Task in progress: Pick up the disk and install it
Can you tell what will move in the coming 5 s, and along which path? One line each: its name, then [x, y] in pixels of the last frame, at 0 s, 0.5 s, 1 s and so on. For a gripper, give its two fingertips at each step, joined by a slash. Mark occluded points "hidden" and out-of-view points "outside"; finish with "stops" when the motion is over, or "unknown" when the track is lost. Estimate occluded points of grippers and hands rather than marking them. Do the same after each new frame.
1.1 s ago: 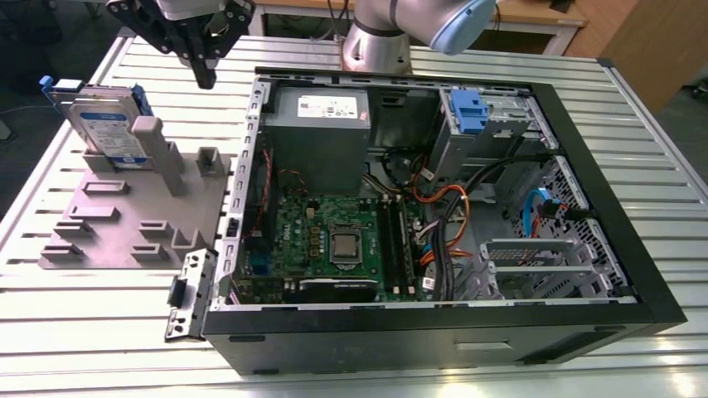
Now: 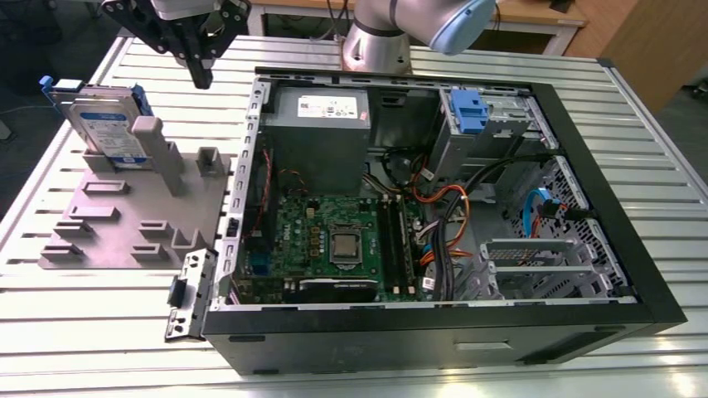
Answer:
gripper: [211, 85]/[211, 85] [210, 85]/[209, 85] [209, 85]/[208, 85] [207, 85]/[207, 85] [206, 85]/[206, 85] [205, 85]/[204, 85] [204, 85]/[203, 85] [203, 85]/[202, 85] [199, 85]/[199, 85] [195, 85]/[194, 85] [192, 85]/[191, 85]

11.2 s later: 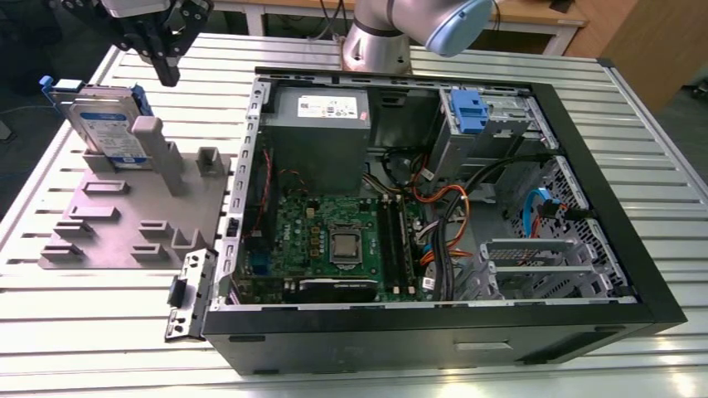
gripper: [178, 82]/[178, 82] [178, 82]/[177, 82] [177, 81]/[176, 81] [172, 80]/[171, 80] [164, 79]/[164, 79] [163, 79]/[162, 79] [163, 79]/[162, 79] [160, 79]/[159, 79] [154, 79]/[154, 79] [149, 79]/[148, 79] [140, 78]/[140, 78]

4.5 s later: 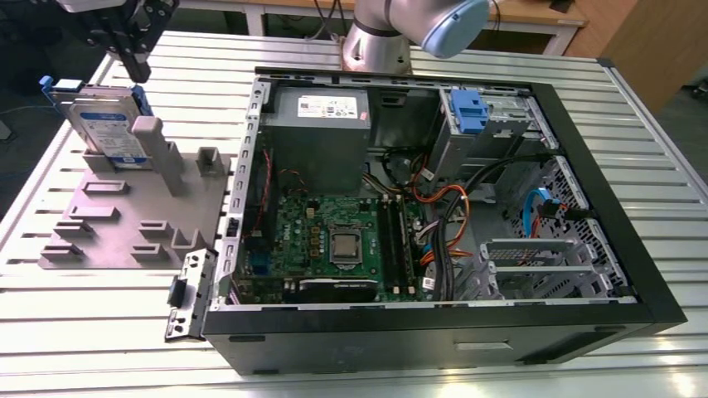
gripper: [149, 79]/[148, 79] [140, 78]/[140, 78] [129, 78]/[129, 78] [114, 75]/[113, 75] [98, 71]/[98, 71] [82, 69]/[81, 69] [71, 68]/[71, 68] [71, 68]/[70, 68] [71, 68]/[70, 68] [71, 68]/[70, 68] [63, 66]/[62, 66]

